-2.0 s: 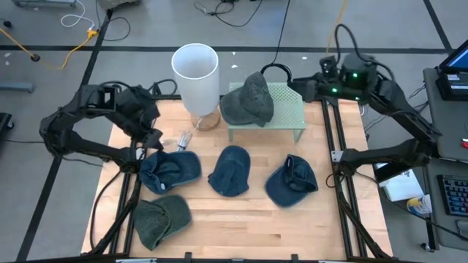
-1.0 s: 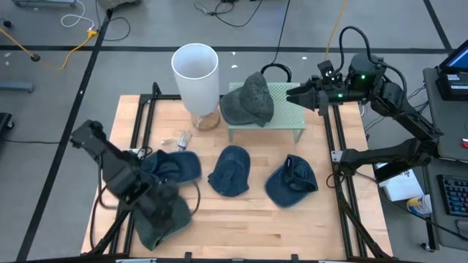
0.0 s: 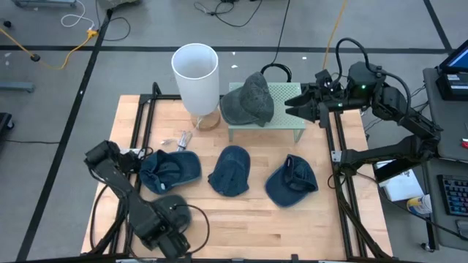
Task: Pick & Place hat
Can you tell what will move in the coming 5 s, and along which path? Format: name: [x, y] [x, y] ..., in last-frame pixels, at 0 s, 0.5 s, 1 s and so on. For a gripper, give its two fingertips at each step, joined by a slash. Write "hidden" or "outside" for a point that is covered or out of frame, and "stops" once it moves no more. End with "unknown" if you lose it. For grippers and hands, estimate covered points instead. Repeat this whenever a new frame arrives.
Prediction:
gray-green baseball cap: [162, 221] [164, 221] [165, 221] [165, 222] [168, 222] [181, 219] [194, 217] [201, 184] [191, 157] [195, 136] [233, 108]
robot's left gripper: [167, 225]/[177, 238] [171, 226]/[177, 237] [176, 223]/[180, 230] [175, 228]/[177, 230] [175, 229]/[175, 229] [177, 229]/[177, 229] [195, 212]/[195, 213] [195, 179]/[195, 179] [179, 162]/[179, 162] [186, 140]/[186, 140] [217, 115]/[217, 115]
robot's right gripper: [285, 111]/[284, 104] [286, 112]/[284, 104] [288, 125]/[284, 116] [293, 127]/[289, 118] [296, 126]/[291, 118] [295, 126]/[291, 118] [290, 129]/[288, 125] [295, 124]/[288, 120] [294, 119]/[284, 119] [295, 109]/[285, 110] [291, 98]/[283, 101]

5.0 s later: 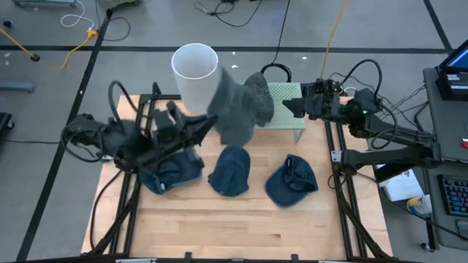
gray-green baseball cap: [233, 108] [229, 77] [224, 45] [226, 33] [227, 36] [232, 39] [232, 40] [234, 45] [238, 62] [256, 92] [279, 91]
robot's left gripper: [217, 115]/[217, 115] [212, 70]/[212, 70] [193, 40]/[193, 40] [198, 40]/[198, 40] [199, 44]/[199, 44] [204, 50]/[204, 50] [203, 52]/[203, 52] [205, 52]/[205, 52] [213, 57]/[212, 63] [212, 97]/[212, 105] [210, 125]/[208, 134]
robot's right gripper: [291, 98]/[283, 101] [279, 78]/[273, 80] [265, 59]/[257, 63] [266, 52]/[257, 55] [260, 63]/[252, 64] [262, 64]/[254, 65] [261, 64]/[254, 65] [261, 69]/[255, 70] [263, 69]/[263, 69] [288, 70]/[288, 70] [291, 65]/[290, 65]

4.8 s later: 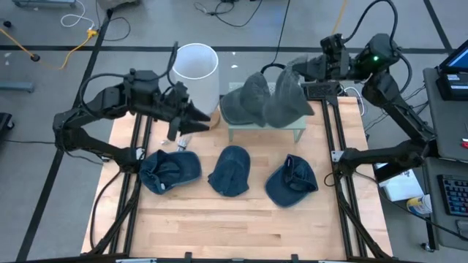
gray-green baseball cap: [287, 98] [268, 82] [249, 90] [246, 94] [247, 98] stops
robot's left gripper: [210, 120]/[209, 128] [210, 127]/[208, 136] [211, 125]/[208, 135] [211, 125]/[208, 135] [211, 124]/[209, 134] [211, 122]/[210, 132] [210, 120]/[210, 130] [208, 123]/[209, 132] [190, 140]/[195, 147] [184, 159]/[190, 169] [185, 169]/[190, 180]
robot's right gripper: [293, 67]/[292, 67] [278, 64]/[277, 64] [248, 71]/[248, 71] [238, 73]/[238, 73] [245, 79]/[245, 78] [253, 88]/[253, 87] [254, 93]/[255, 90] [267, 83]/[273, 73] [284, 85]/[291, 74] [283, 97]/[289, 86] [281, 109]/[284, 95]

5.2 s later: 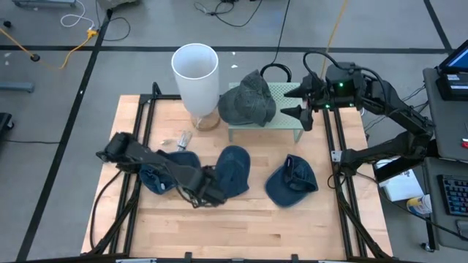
blue baseball cap: [170, 171] [171, 171] [172, 171] [173, 175] [174, 190] [190, 189] [210, 185] [228, 180] [241, 173] [254, 166] [274, 142]
robot's left gripper: [186, 173]/[191, 184] [174, 173]/[177, 183] [171, 177]/[173, 182] [173, 182]/[173, 182] [170, 196]/[170, 196] [183, 192]/[183, 192] [211, 182]/[211, 182] [216, 179]/[216, 179] [218, 177]/[218, 177] [226, 166]/[222, 172] [232, 133]/[229, 147]
robot's right gripper: [280, 111]/[284, 97] [279, 114]/[283, 99] [278, 116]/[280, 103] [279, 114]/[281, 104] [282, 123]/[282, 115] [282, 127]/[279, 114] [269, 151]/[262, 136] [258, 175]/[250, 161] [254, 178]/[254, 176] [275, 180]/[275, 179] [305, 141]/[305, 141]

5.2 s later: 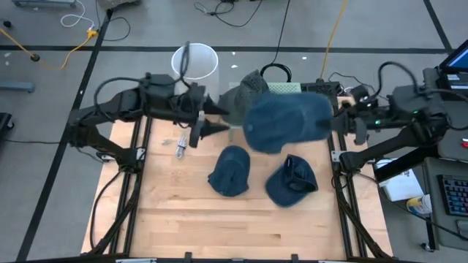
blue baseball cap: [287, 122] [287, 103] [271, 97] [268, 101] [264, 105] [249, 117] [246, 113] [255, 103] [267, 94] [275, 90] [279, 96]
robot's left gripper: [230, 114]/[230, 128] [231, 98]/[232, 105] [232, 101]/[233, 108] [233, 101]/[235, 109] [239, 111]/[239, 112] [234, 114]/[234, 114] [234, 100]/[233, 101] [253, 77]/[253, 77] [282, 61]/[282, 61] [290, 73]/[290, 73] [288, 81]/[289, 81]
robot's right gripper: [315, 124]/[315, 124] [314, 112]/[314, 112] [303, 109]/[303, 109] [295, 110]/[295, 110] [289, 117]/[289, 116] [299, 125]/[299, 122] [307, 137]/[310, 129] [302, 128]/[303, 119] [302, 119]/[303, 108] [306, 119]/[306, 105] [306, 119]/[306, 105]

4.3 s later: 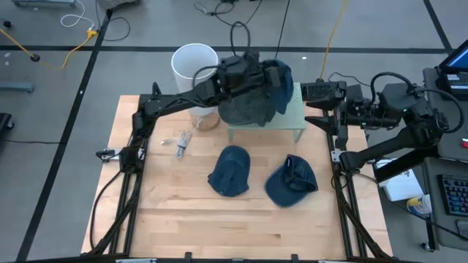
blue baseball cap: [273, 88] [278, 94] [282, 100] [283, 103] stops
robot's left gripper: [286, 66]/[287, 66] [288, 79]/[289, 79] [291, 89]/[291, 89] [280, 86]/[281, 86] [277, 84]/[284, 88] [265, 76]/[276, 80] [262, 84]/[269, 88] [257, 91]/[262, 97] [257, 101]/[261, 108] [242, 128]/[246, 135] [231, 140]/[235, 149]
robot's right gripper: [304, 117]/[305, 105] [306, 119]/[306, 105] [306, 120]/[306, 105] [304, 120]/[304, 106] [303, 115]/[306, 102] [292, 114]/[296, 102] [277, 113]/[281, 103] [273, 115]/[276, 105] [281, 115]/[285, 106] [296, 146]/[299, 137] [290, 185]/[289, 173]

